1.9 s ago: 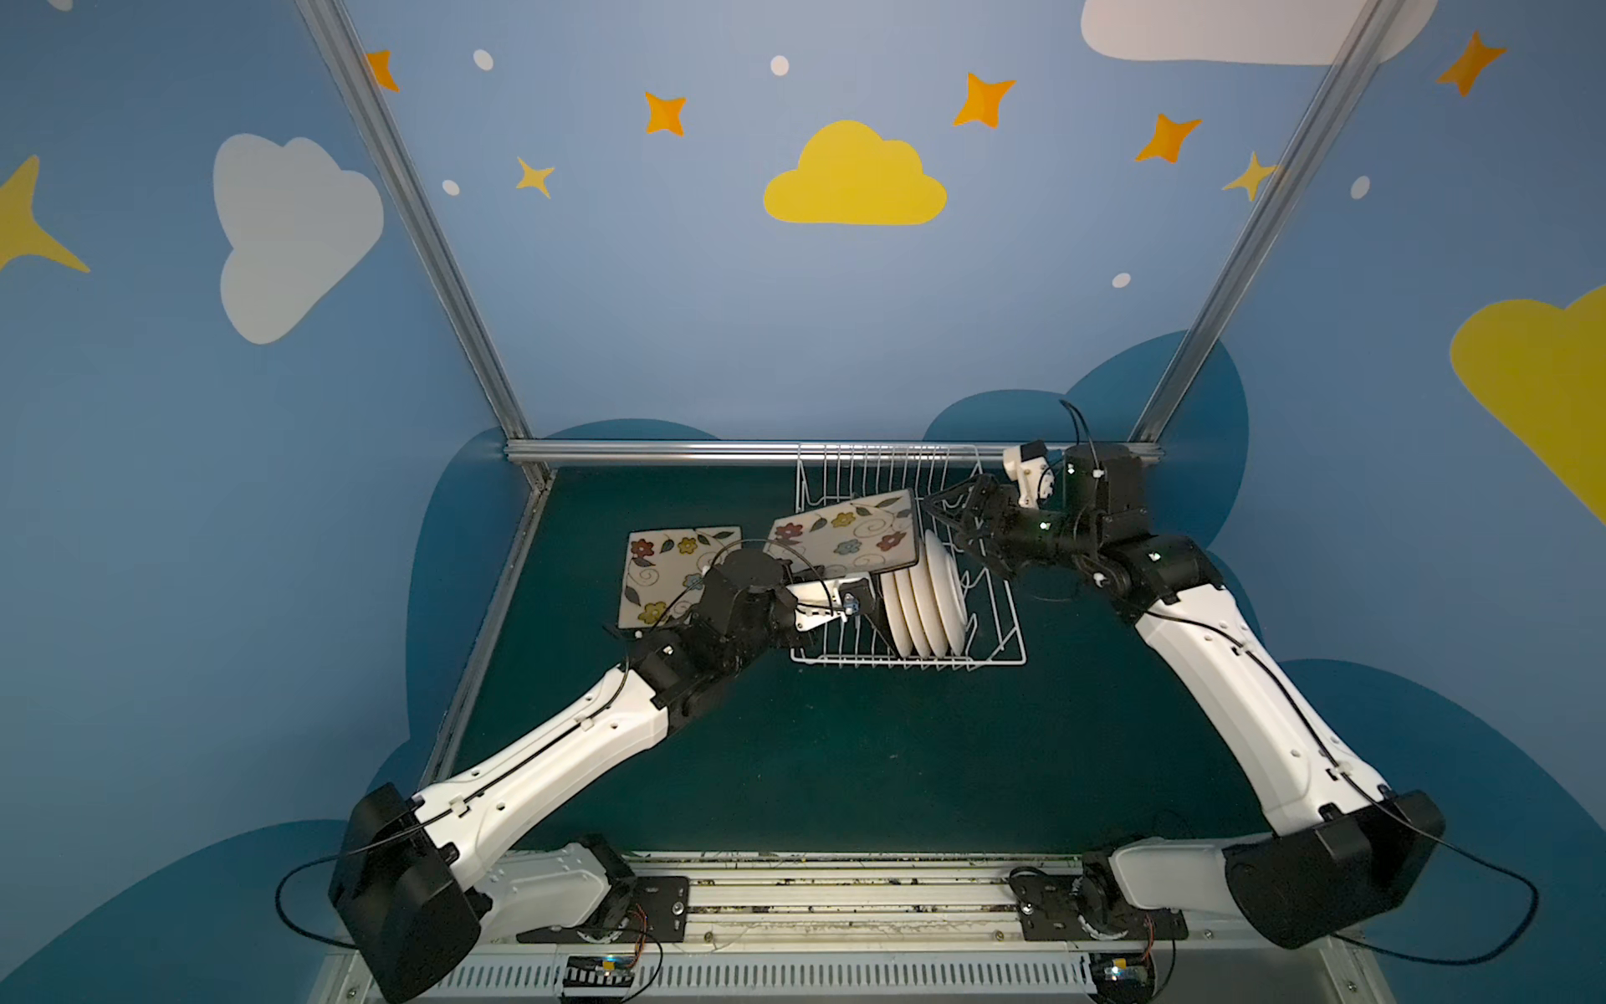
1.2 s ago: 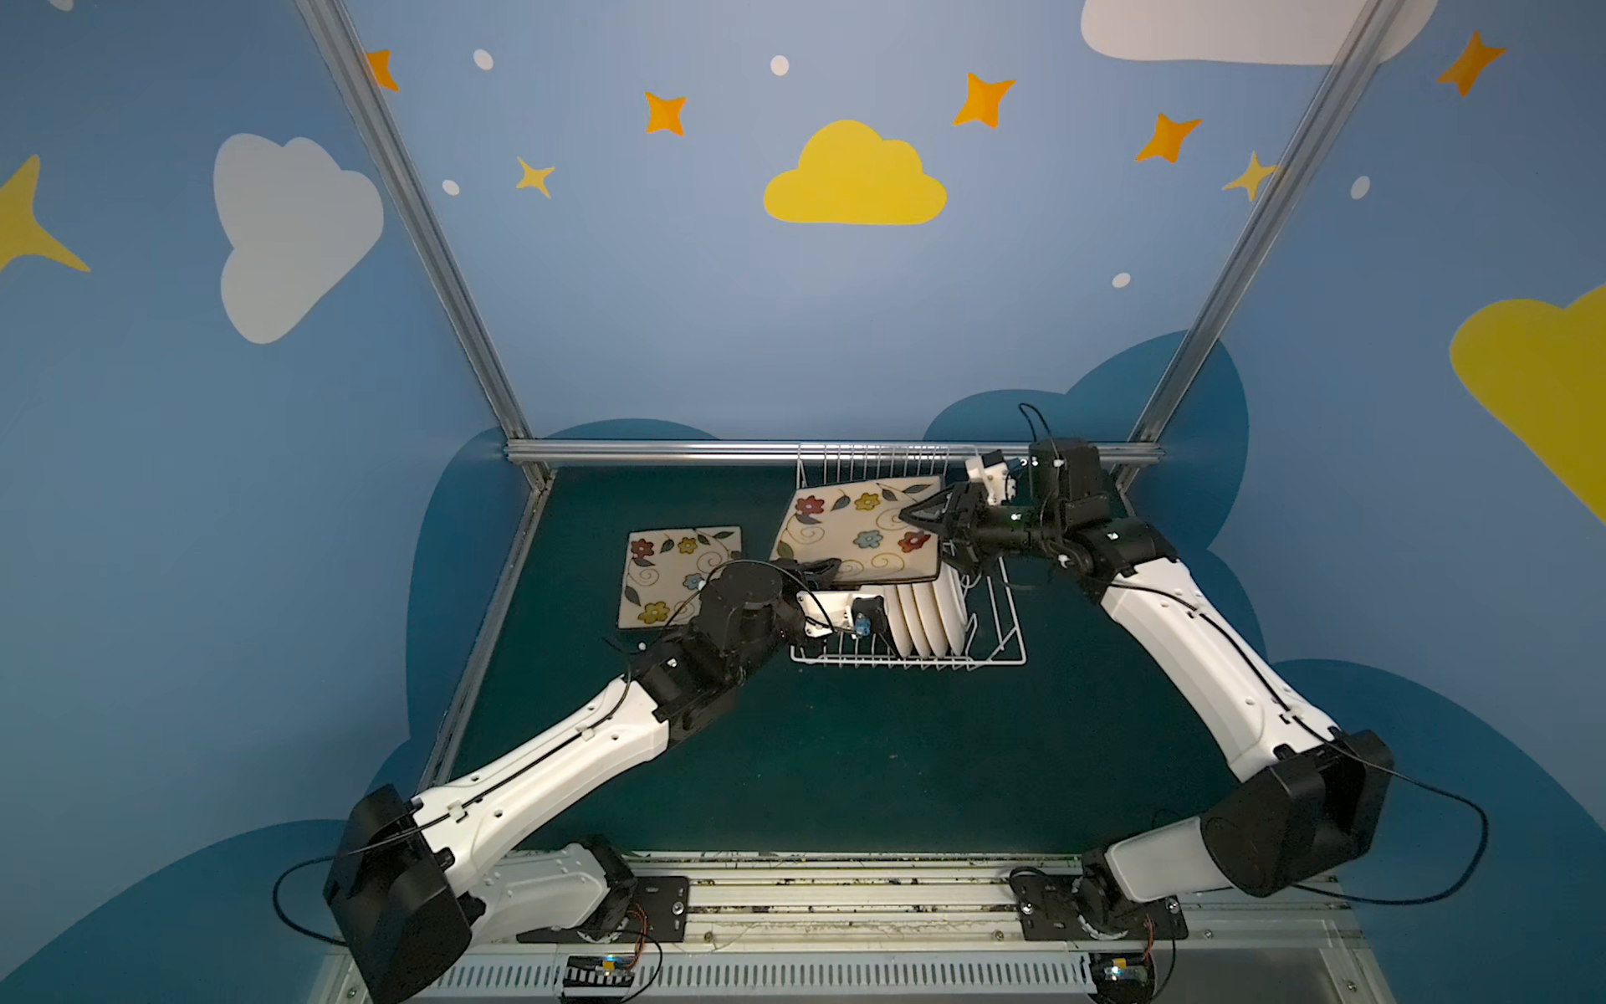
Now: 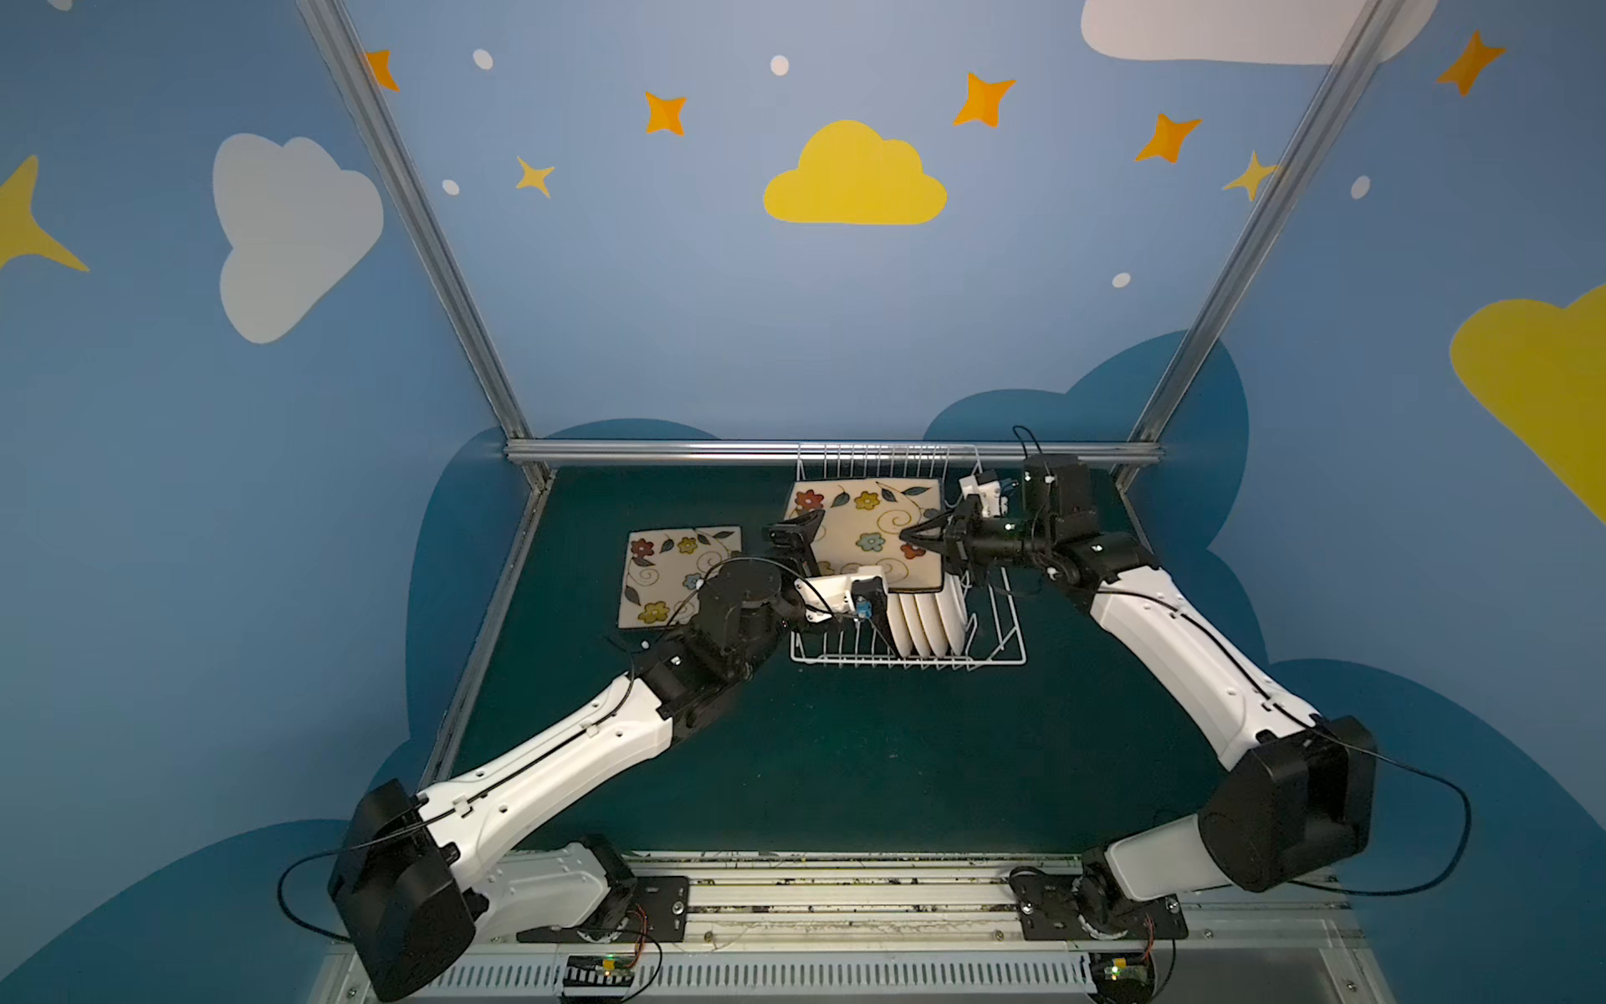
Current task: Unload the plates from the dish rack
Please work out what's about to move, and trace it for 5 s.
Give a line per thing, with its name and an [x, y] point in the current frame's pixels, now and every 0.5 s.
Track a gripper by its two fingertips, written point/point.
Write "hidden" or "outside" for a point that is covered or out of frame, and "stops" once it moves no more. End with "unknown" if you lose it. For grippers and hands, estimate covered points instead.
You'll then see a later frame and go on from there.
square floral plate: [863, 535] [882, 516] [887, 512] [888, 512] [882, 513] [876, 515] [876, 515] [876, 517] [873, 519] [835, 497] [737, 471]
left gripper: [823, 512]/[836, 580] [750, 497]/[792, 557] [768, 507]/[795, 546] [810, 522]/[810, 539] [834, 522]/[828, 535] [851, 521]/[844, 532] [852, 525]/[845, 532] [846, 527]/[843, 532] [841, 527]/[839, 532] [803, 508]/[801, 514] [713, 485]/[710, 493]
right gripper: [898, 532]/[906, 540] [919, 517]/[925, 525] [926, 515]/[930, 522] [930, 515]/[933, 522] [923, 515]/[927, 522] [916, 515]/[921, 522] [916, 515]/[921, 522] [916, 515]/[921, 523] [914, 506]/[921, 523] [933, 504]/[937, 527] [939, 515]/[943, 535]

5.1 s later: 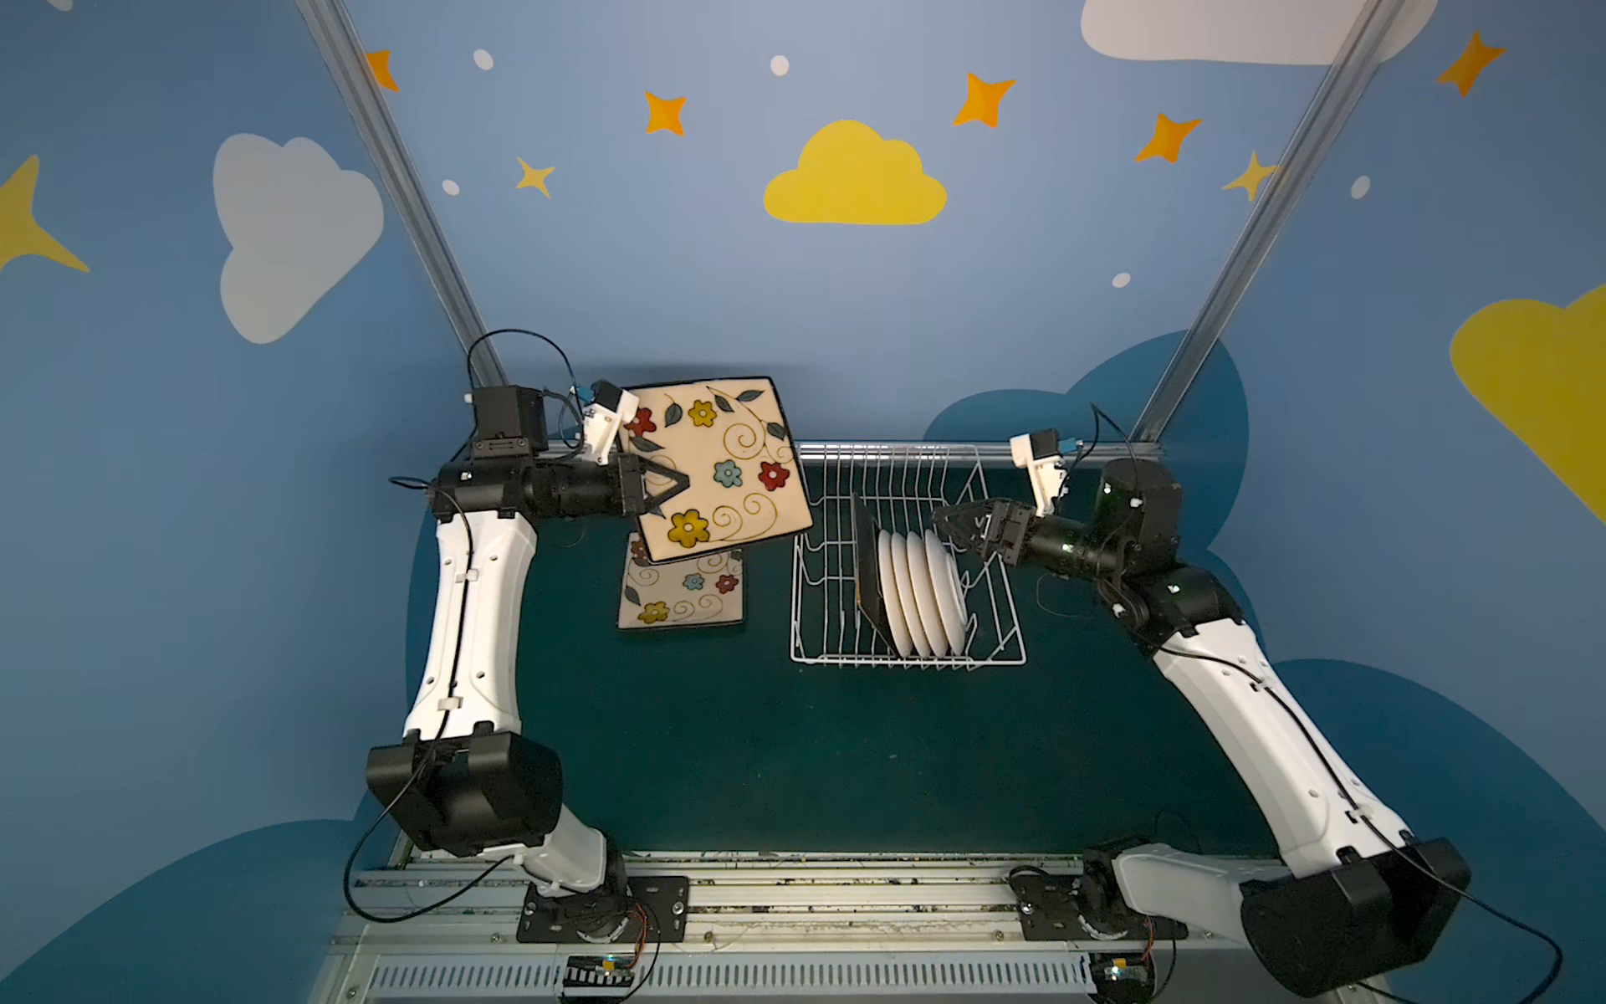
square floral plate: [713, 467] [680, 520] [680, 543] [680, 547] [678, 553] [679, 560] [679, 567] stops
left gripper: [690, 482]/[688, 489] [657, 525]/[655, 532] [660, 546]/[655, 551] [660, 546]/[655, 553] [658, 553]/[653, 558] [659, 558]/[654, 563] [658, 567]/[653, 572] [660, 569]/[652, 577] [654, 554]/[646, 565] [641, 531]/[634, 544] [668, 517]/[662, 532]
right gripper: [936, 517]/[941, 537] [921, 537]/[931, 555] [900, 554]/[912, 567] [884, 561]/[896, 574] [877, 554]/[887, 569] [872, 554]/[882, 569] [866, 553]/[878, 570] [860, 554]/[874, 570] [860, 557]/[875, 571] [864, 560]/[877, 573] [880, 565]/[891, 579]

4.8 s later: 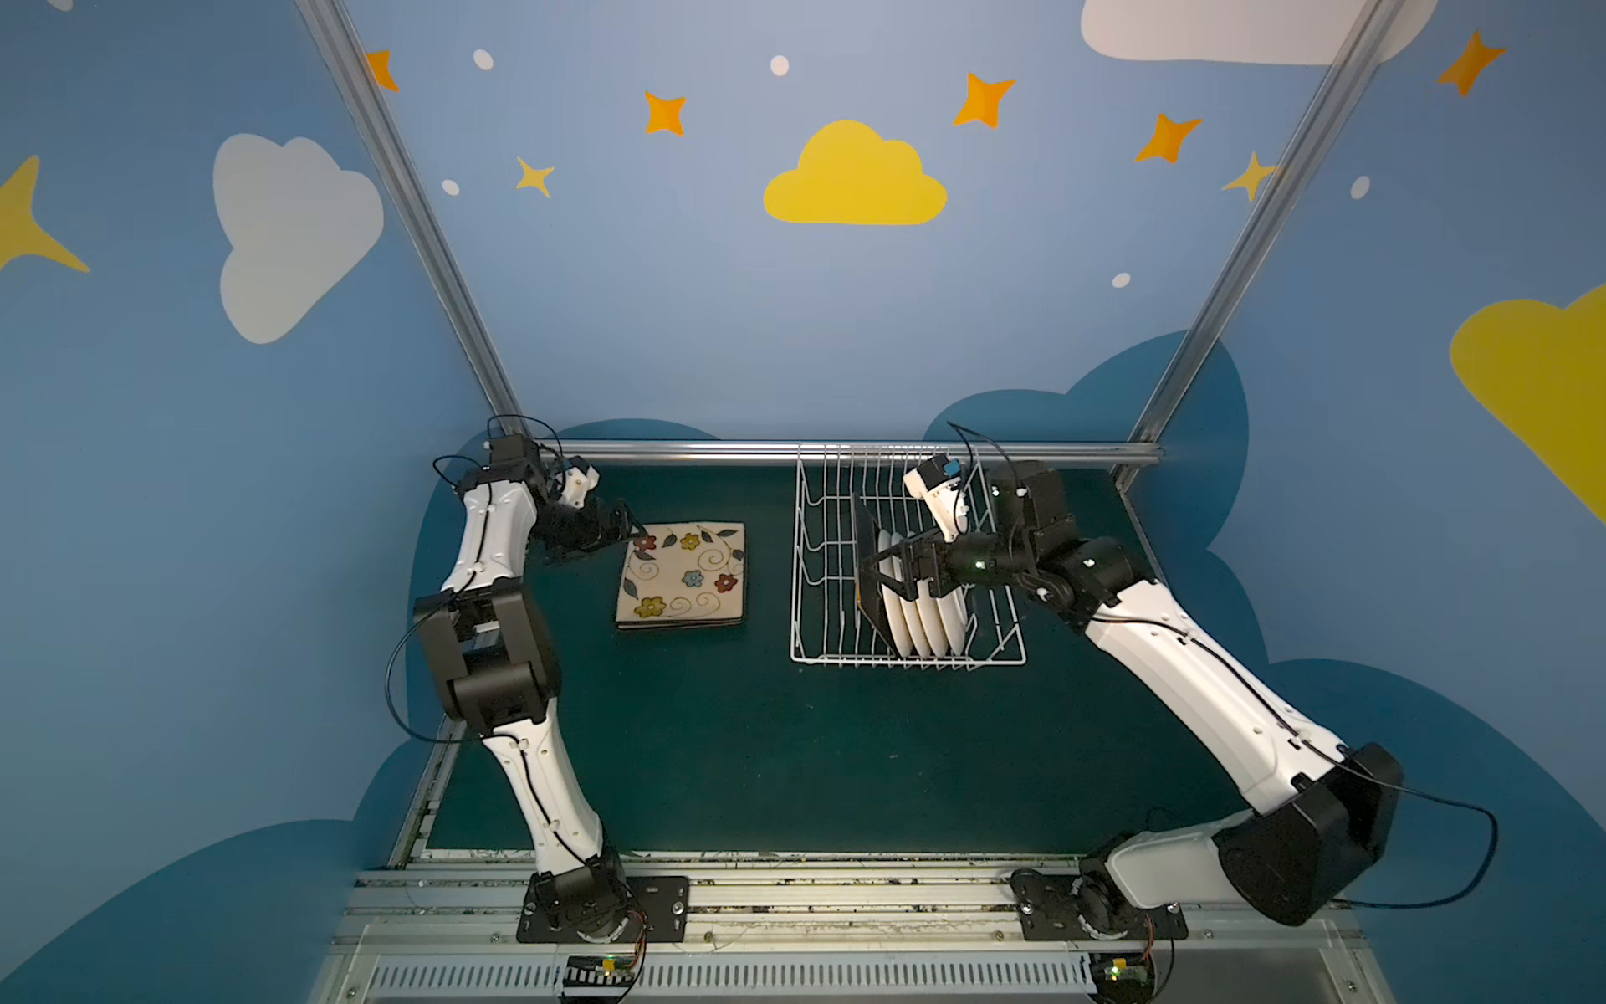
left gripper: [632, 517]/[627, 532] [723, 517]/[715, 532] [783, 530]/[773, 547] [859, 570]/[848, 583] [880, 557]/[863, 574] [878, 554]/[861, 570] stops
right gripper: [866, 562]/[878, 575] [901, 570]/[911, 585] [939, 602]/[951, 620] [945, 614]/[957, 629] [953, 606]/[963, 624] [951, 596]/[961, 614] stops

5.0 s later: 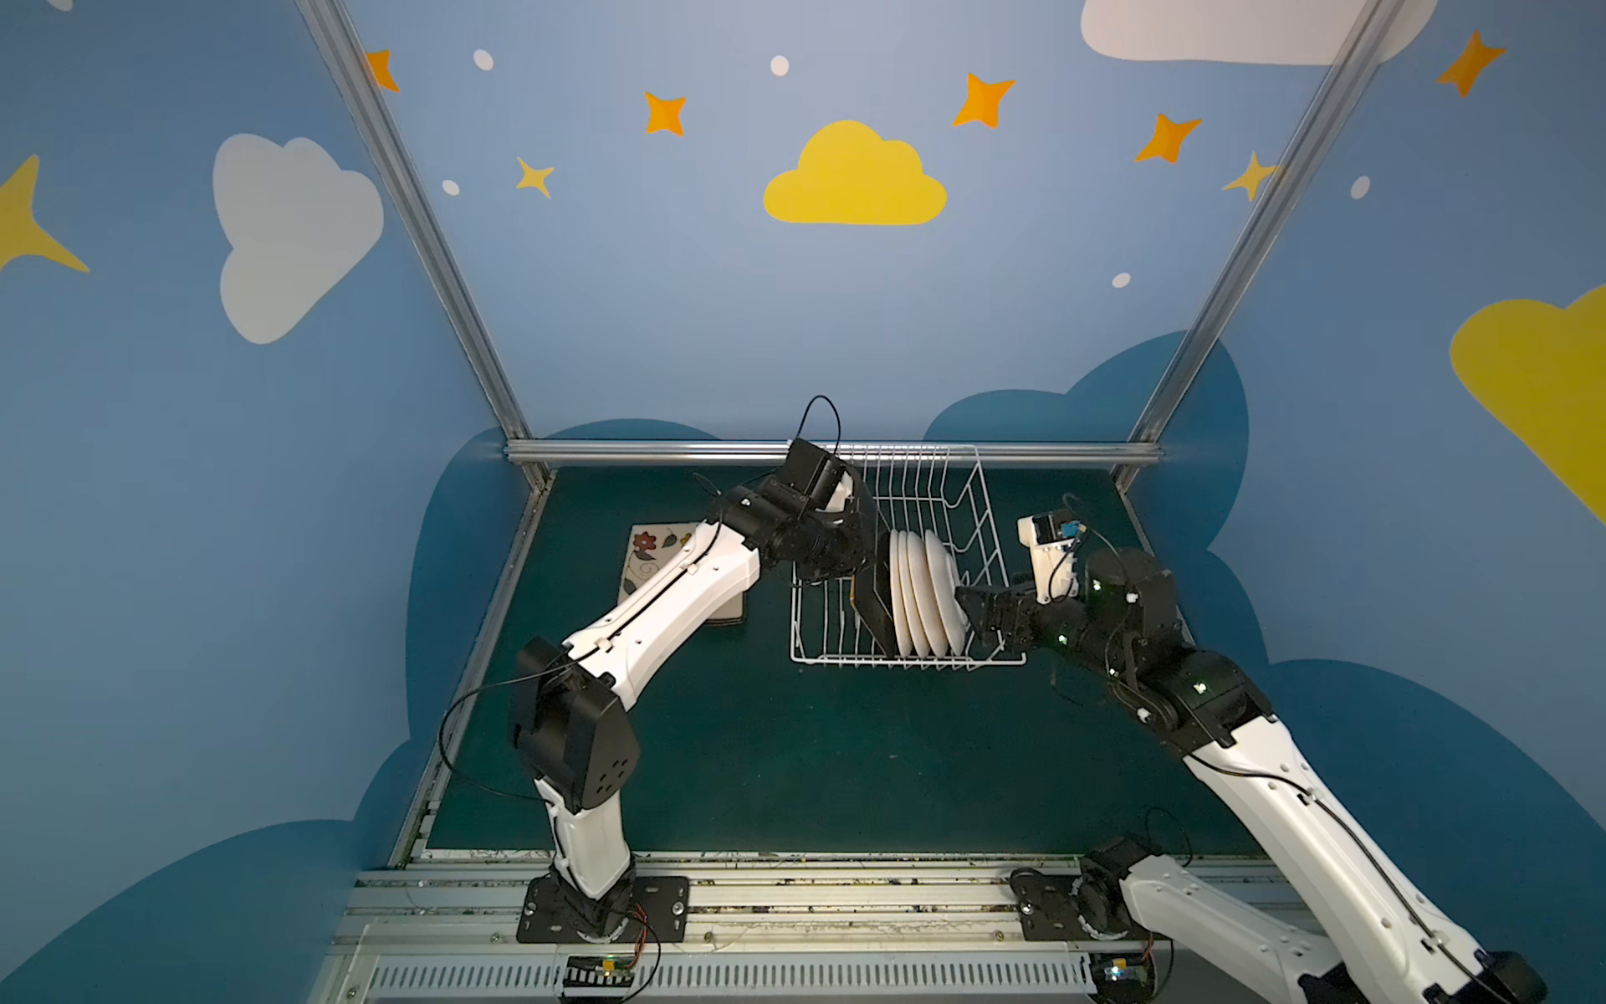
square black plate: [868, 570] [848, 557] [836, 552] [837, 545] [843, 520] [848, 517] [847, 511] [847, 509] [851, 516] stops
left gripper: [871, 552]/[863, 560] [853, 537]/[846, 545] [841, 532]/[833, 540] [840, 533]/[832, 539] [836, 540]/[828, 535] [833, 545]/[826, 535] [826, 532]/[826, 535] [821, 524]/[826, 537] [821, 535]/[826, 550] [820, 543]/[825, 559] [813, 538]/[824, 563]
right gripper: [954, 592]/[961, 612] [951, 590]/[961, 610] [949, 587]/[959, 607] [948, 577]/[958, 598] [946, 552]/[956, 575] [969, 535]/[969, 562] [950, 505]/[960, 546] [931, 484]/[948, 531] [906, 495]/[920, 525] [893, 517]/[902, 528] [893, 521]/[900, 529]

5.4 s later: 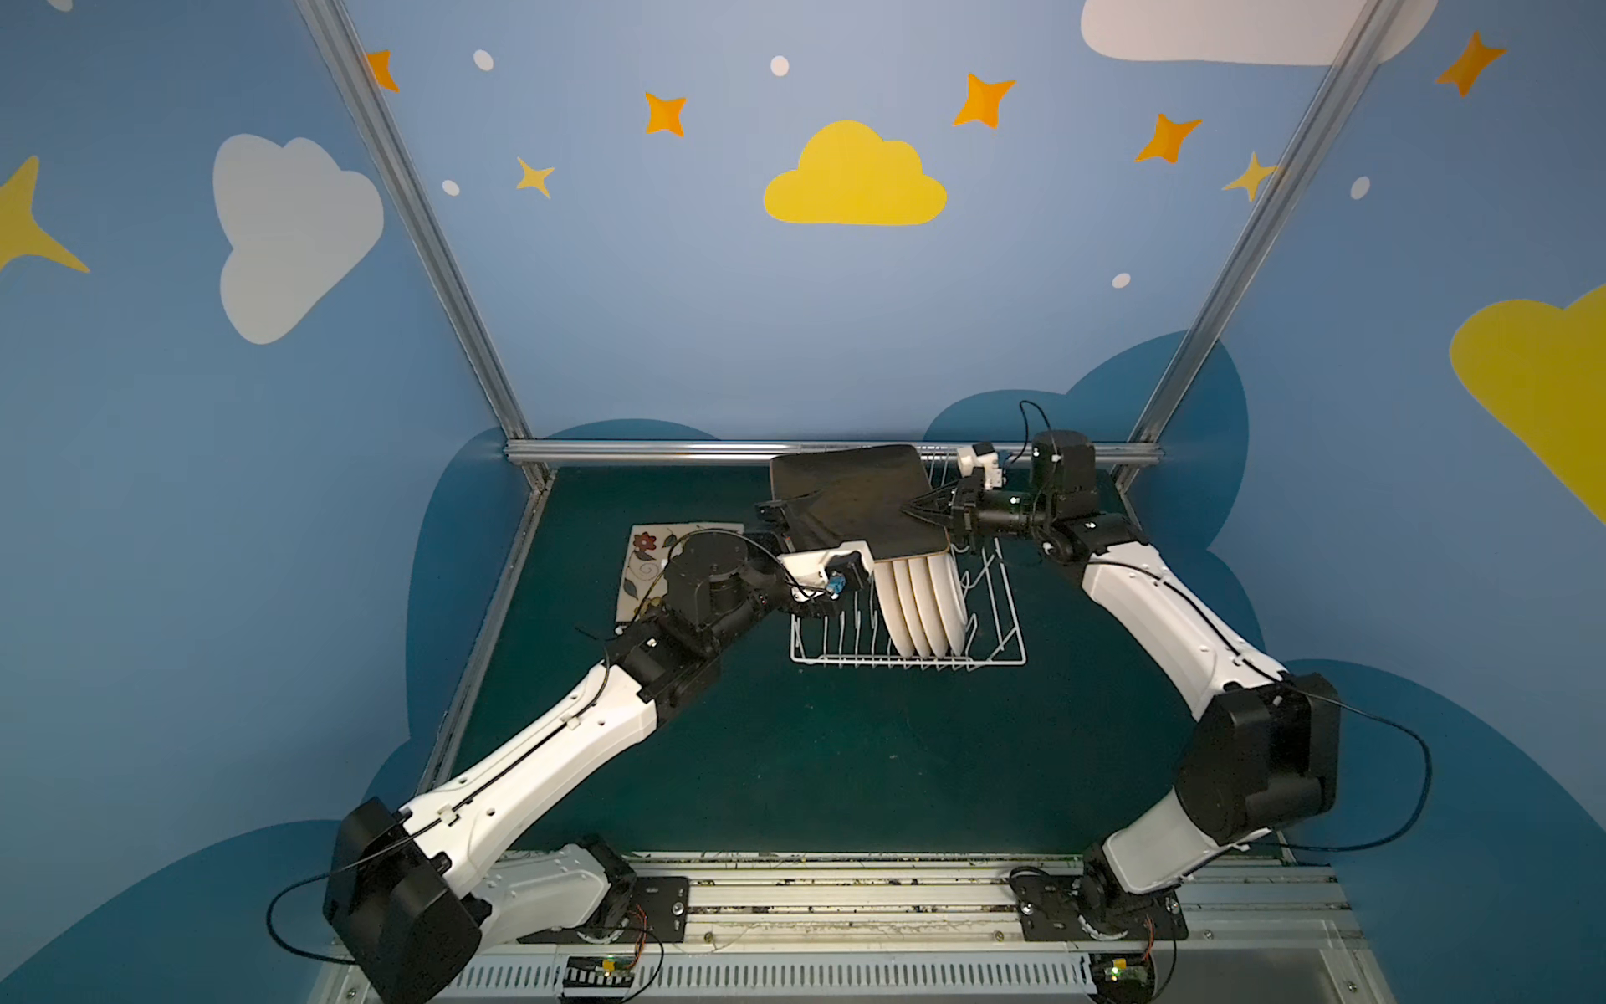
square black plate: [858, 505] [871, 509] [881, 514] [884, 522] [886, 522] [886, 520] [887, 523] [880, 516] [828, 490] [749, 478] [686, 505]
left gripper: [790, 502]/[826, 557] [738, 477]/[794, 534] [785, 498]/[773, 536] [830, 523]/[820, 542] [854, 525]/[845, 539] [848, 525]/[843, 534] [848, 525]/[845, 533] [840, 518]/[837, 525] [791, 494]/[789, 502] [712, 485]/[710, 493] [656, 507]/[654, 514]
right gripper: [903, 507]/[908, 515] [920, 511]/[925, 519] [928, 516]/[934, 524] [929, 522]/[934, 530] [931, 522]/[936, 529] [932, 519]/[937, 528] [934, 516]/[939, 530] [946, 513]/[951, 534] [951, 536]/[960, 557] [923, 562]/[937, 578] [898, 577]/[911, 589]

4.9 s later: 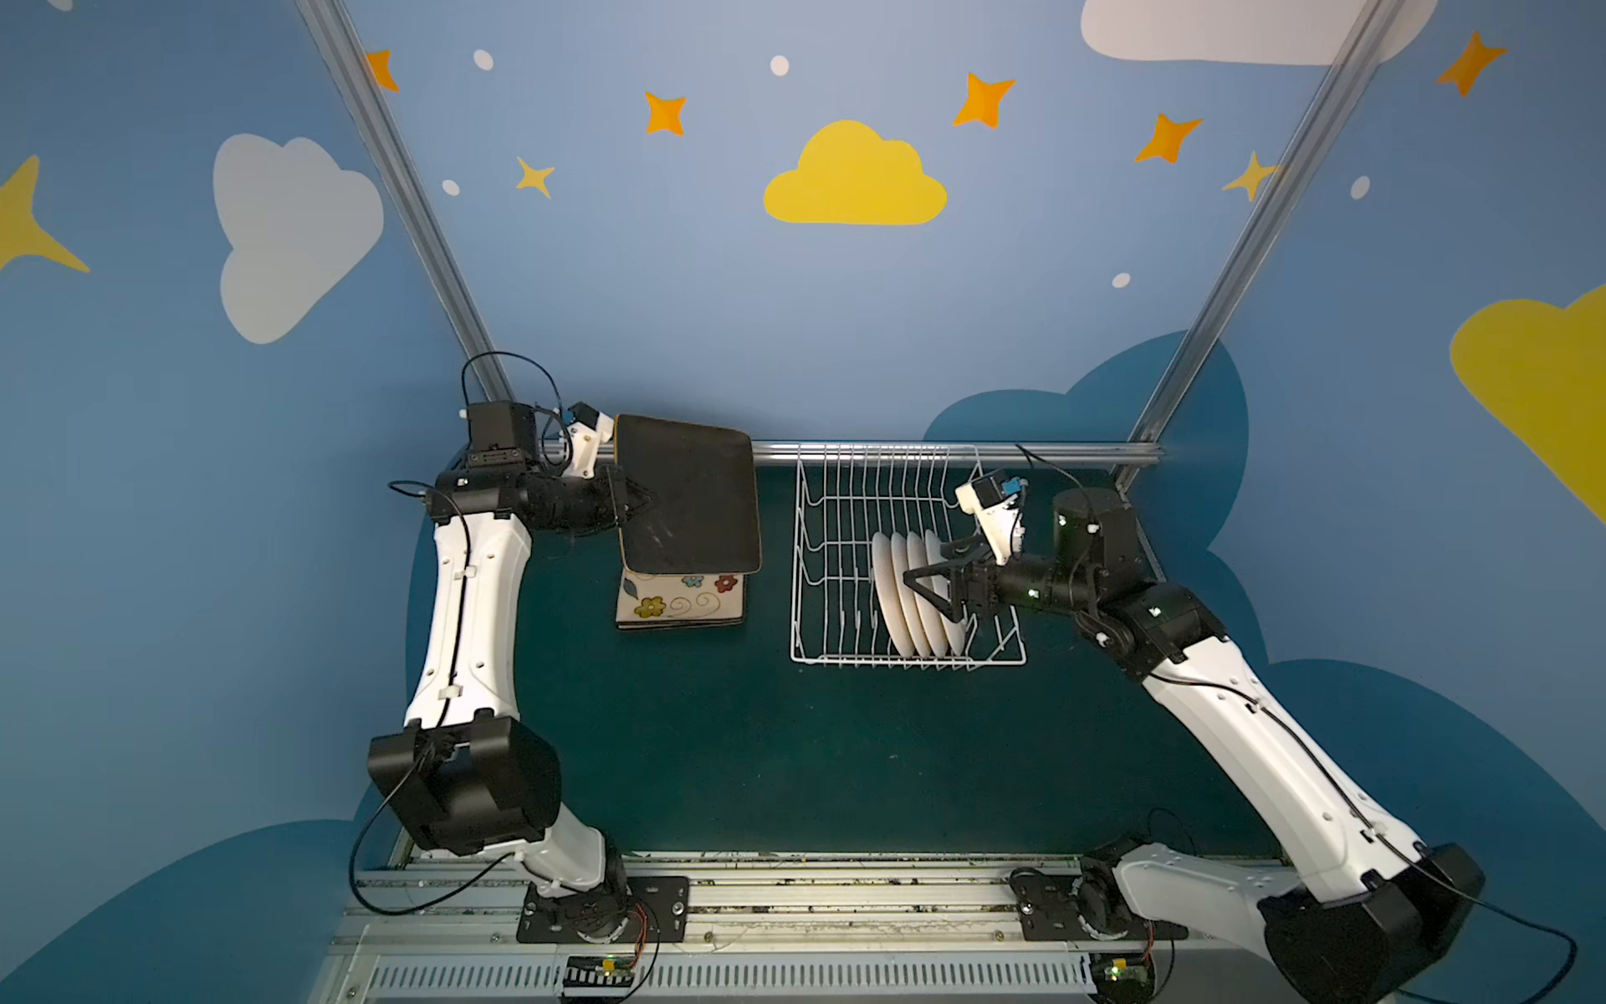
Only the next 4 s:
square black plate: [688, 497] [678, 537] [678, 547] [680, 548] [680, 552] [675, 555] [671, 562] stops
left gripper: [657, 499]/[655, 507] [652, 535]/[650, 542] [652, 545]/[650, 552] [657, 546]/[652, 553] [655, 550]/[650, 557] [650, 552]/[647, 560] [650, 552]/[644, 565] stops
right gripper: [903, 575]/[916, 587] [878, 587]/[891, 597] [868, 582]/[883, 592] stops

